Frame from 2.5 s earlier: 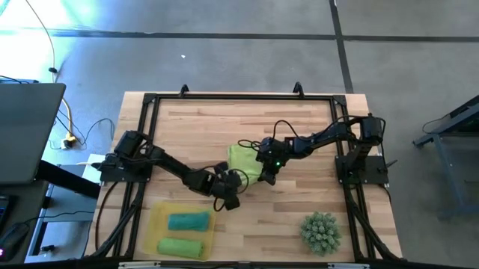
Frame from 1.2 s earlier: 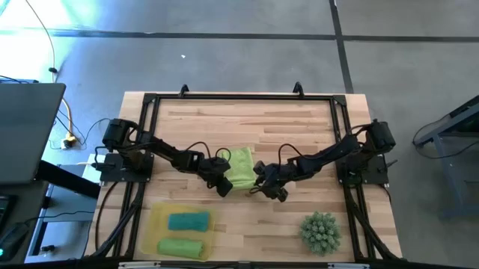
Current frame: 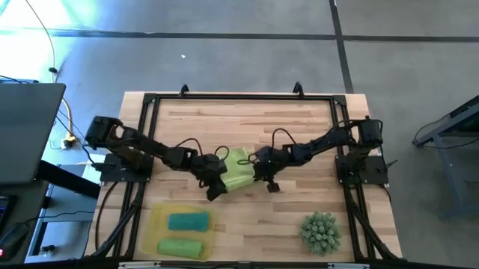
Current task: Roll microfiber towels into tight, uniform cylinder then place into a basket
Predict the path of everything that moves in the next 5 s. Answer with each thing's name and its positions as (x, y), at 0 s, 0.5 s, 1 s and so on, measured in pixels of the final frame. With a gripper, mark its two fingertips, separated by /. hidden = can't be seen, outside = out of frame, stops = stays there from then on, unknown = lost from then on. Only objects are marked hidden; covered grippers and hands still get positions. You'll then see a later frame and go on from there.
light green microfiber towel: (237, 170) (245, 167) (246, 167) (246, 168) (248, 170) (246, 170) (244, 171) (242, 171) (247, 169) stops
robot's left gripper: (226, 189)/(227, 193) (233, 180)/(233, 186) (239, 177)/(239, 186) (236, 180)/(236, 184) (236, 187)/(236, 188) (236, 186)/(236, 187) (236, 189)/(236, 190) (228, 186)/(229, 191) (235, 175)/(235, 181) (236, 172)/(236, 181) (232, 177)/(233, 180)

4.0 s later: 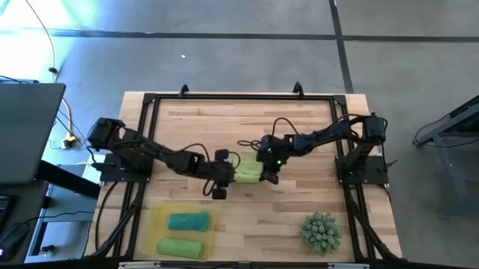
robot's left gripper: (235, 175)/(235, 181) (236, 172)/(236, 181) (232, 177)/(233, 180) (232, 180)/(232, 180) (233, 181)/(233, 181) (234, 182)/(234, 183) (234, 182)/(235, 184) (228, 182)/(229, 187) (236, 178)/(236, 184) (235, 167)/(235, 175) (239, 167)/(238, 175)
robot's right gripper: (259, 180)/(259, 180) (260, 177)/(260, 177) (260, 177)/(260, 173) (265, 183)/(262, 177) (263, 185)/(259, 176) (261, 178)/(258, 169) (262, 176)/(260, 170) (261, 172)/(261, 172) stops

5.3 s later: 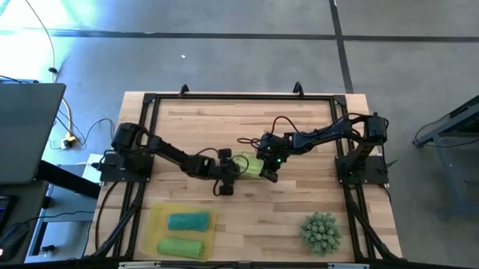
light green microfiber towel: (249, 165) (249, 170) (248, 170) (247, 170) (246, 169) (247, 169) (248, 170) (248, 170) (249, 170) (248, 176) (251, 178)
robot's left gripper: (237, 168)/(238, 175) (236, 179)/(236, 179) (235, 176)/(235, 176) (236, 178)/(236, 178) (236, 179)/(237, 179) (237, 179)/(237, 179) (237, 179)/(238, 179) (238, 178)/(238, 178) (238, 179)/(239, 179) (240, 183)/(240, 186) (241, 184)/(240, 189)
robot's right gripper: (260, 175)/(260, 175) (262, 177)/(261, 171) (265, 185)/(261, 181) (259, 184)/(256, 180) (259, 178)/(255, 170) (260, 176)/(257, 168) (260, 177)/(257, 170) (261, 177)/(258, 167) (263, 175)/(263, 174) (267, 181)/(267, 181) (268, 184)/(268, 183)

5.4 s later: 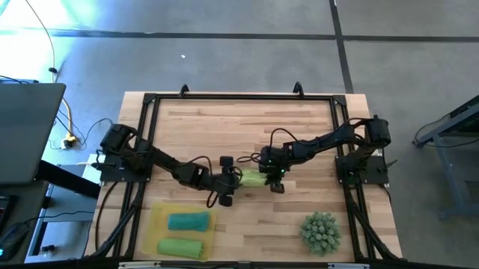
robot's left gripper: (242, 176)/(242, 183) (239, 178)/(238, 186) (239, 174)/(239, 182) (237, 183)/(236, 191) (237, 177)/(237, 184) (238, 176)/(238, 182) (239, 183)/(240, 185) stops
robot's right gripper: (267, 184)/(267, 184) (265, 184)/(265, 184) (265, 184)/(265, 184) (264, 184)/(264, 184) (264, 184)/(264, 184) (264, 185)/(264, 182) (267, 183)/(265, 177) (277, 172)/(277, 167) (261, 182)/(261, 174) (263, 191)/(262, 182) (265, 187)/(265, 185)

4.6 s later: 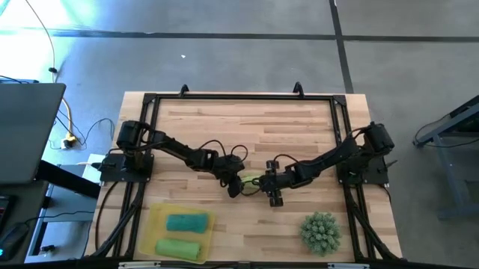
robot's left gripper: (241, 184)/(242, 185) (241, 185)/(241, 190) (243, 184)/(241, 192) (243, 176)/(242, 184) (243, 177)/(243, 180) (242, 184)/(243, 186) (243, 183)/(243, 186) (243, 181)/(242, 190) (255, 183)/(253, 192) (254, 180)/(253, 188) (250, 185)/(250, 186)
robot's right gripper: (263, 191)/(262, 183) (265, 186)/(265, 186) (265, 185)/(265, 185) (264, 186)/(264, 185) (264, 187)/(265, 184) (263, 185)/(264, 179) (261, 189)/(262, 182) (262, 190)/(262, 184) (260, 191)/(261, 184) (260, 191)/(261, 184) (276, 184)/(276, 177)

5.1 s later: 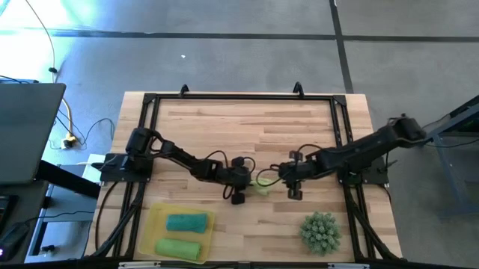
light green microfiber towel: (255, 185) (238, 190) (206, 214) (185, 227) (184, 234) (183, 235) stops
robot's left gripper: (250, 185)/(250, 186) (242, 181)/(242, 182) (202, 213)/(202, 215) (182, 225)/(182, 227) (184, 234)/(184, 235) (185, 232)/(185, 236) (179, 235)/(180, 245) (184, 223)/(183, 234) (216, 156)/(220, 164) (193, 124)/(202, 130) (190, 125)/(197, 131)
robot's right gripper: (281, 183)/(281, 176) (290, 179)/(290, 172) (289, 172)/(289, 165) (289, 171)/(290, 164) (290, 174)/(290, 167) stops

